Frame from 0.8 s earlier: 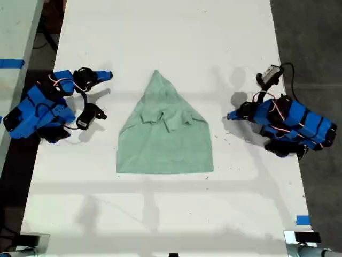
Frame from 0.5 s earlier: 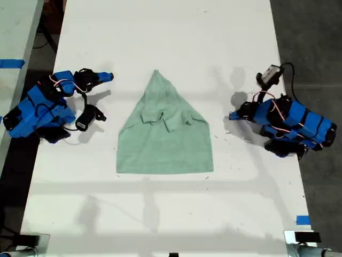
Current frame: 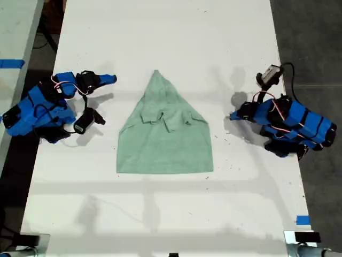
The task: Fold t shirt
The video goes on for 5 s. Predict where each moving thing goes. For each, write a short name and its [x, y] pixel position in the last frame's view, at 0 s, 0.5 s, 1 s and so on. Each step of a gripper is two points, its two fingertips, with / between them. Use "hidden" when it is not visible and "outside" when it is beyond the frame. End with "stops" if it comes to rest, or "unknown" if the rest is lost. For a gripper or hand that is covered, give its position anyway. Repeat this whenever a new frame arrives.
light green t-shirt: [164, 134] [164, 134] [164, 134] [169, 135] [175, 137] [172, 138] [169, 140] stops
robot's left gripper: [116, 80]/[116, 80] [130, 130]/[130, 130] [126, 120]/[126, 120] [125, 120]/[125, 120] [124, 121]/[124, 121] [124, 121]/[124, 121] [122, 110]/[122, 110] [119, 93]/[119, 93] [119, 93]/[119, 93] [118, 88]/[118, 88] [118, 88]/[120, 87]
robot's right gripper: [234, 118]/[233, 118] [231, 120]/[231, 119] [222, 148]/[209, 147] [223, 149]/[223, 149] [200, 148]/[199, 149] [194, 158]/[180, 162] [230, 124]/[229, 124] [231, 129]/[230, 129] [231, 129]/[230, 128] stops

